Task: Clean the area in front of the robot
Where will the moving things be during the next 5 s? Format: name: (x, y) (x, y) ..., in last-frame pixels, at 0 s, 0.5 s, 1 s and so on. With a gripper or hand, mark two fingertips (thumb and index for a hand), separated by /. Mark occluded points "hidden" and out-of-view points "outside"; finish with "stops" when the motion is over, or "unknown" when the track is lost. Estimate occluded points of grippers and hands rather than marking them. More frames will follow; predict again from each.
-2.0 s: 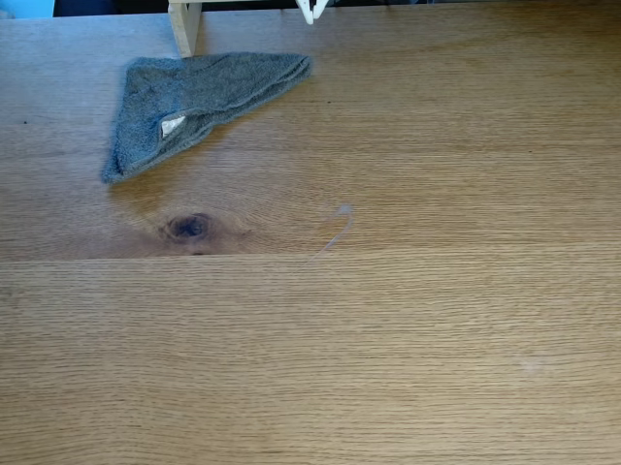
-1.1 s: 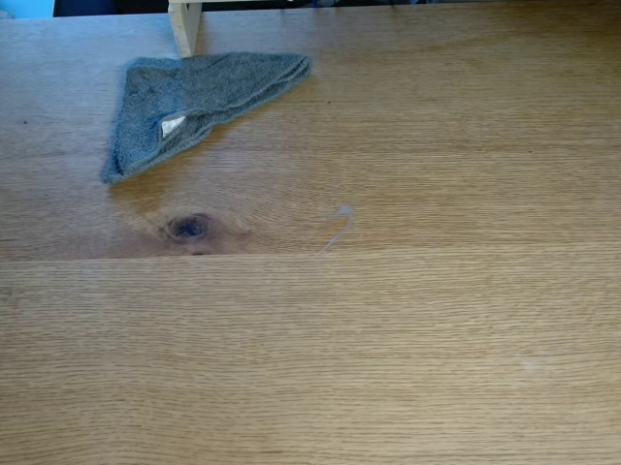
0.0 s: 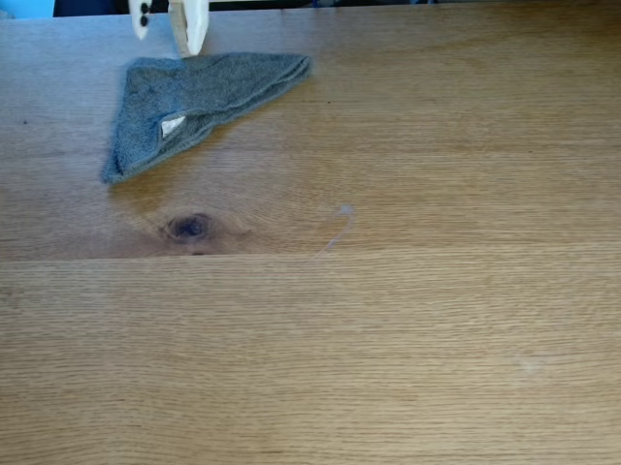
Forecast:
grey folded cloth: (186, 105) (186, 105) (178, 107) (149, 111) (130, 101) (244, 93) (343, 149) (320, 208) (263, 248) (300, 199) (349, 204)
white robot gripper: (142, 39)/(194, 54) (155, 80)/(218, 93) (151, 100)/(201, 109) (141, 103)/(158, 106) (121, 70)/(138, 73) (234, 41)/(257, 46) (337, 108)/(359, 103) (318, 186)/(338, 178) (255, 239)/(279, 235) (298, 195)/(320, 190) (349, 201)/(368, 192)
human hand: outside (510, 4)/(505, 15) (516, 29)/(506, 42) (537, 23)/(527, 39) outside outside outside outside outside outside outside

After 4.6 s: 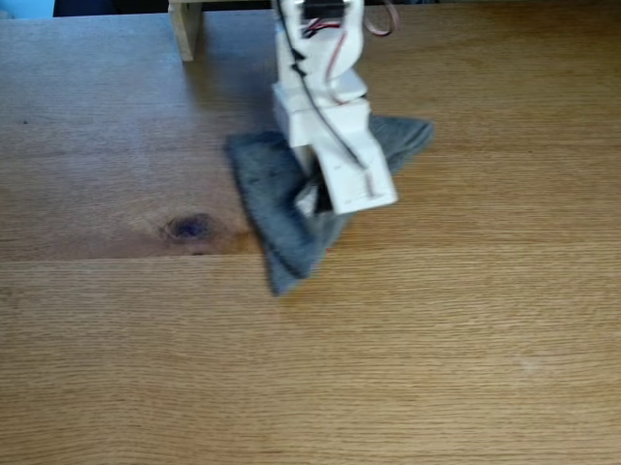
grey folded cloth: (312, 185) (359, 208) (361, 205) (352, 196) (343, 186) (322, 228) (252, 251) (282, 212) (272, 154) (146, 56) (189, 80)
white robot gripper: (312, 181)/(334, 176) (358, 205)/(377, 196) (360, 199)/(379, 190) (352, 186)/(371, 178) (343, 172)/(363, 166) (322, 224)/(343, 220) (232, 247)/(255, 247) (266, 184)/(290, 181) (255, 110)/(279, 106) (115, 23)/(133, 26) (167, 60)/(183, 61)

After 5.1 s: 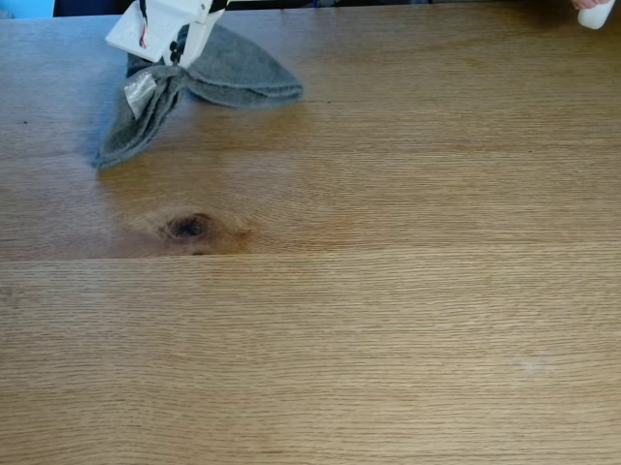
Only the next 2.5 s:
grey folded cloth: (190, 86) (181, 120) stops
white robot gripper: (169, 65)/(184, 67) (159, 81)/(202, 97) (185, 85)/(202, 87) (312, 39)/(320, 33) (313, 32)/(320, 26) (310, 25)/(317, 19)
human hand: (602, 2)/(587, 7) (578, 12)/(564, 16) outside outside outside outside

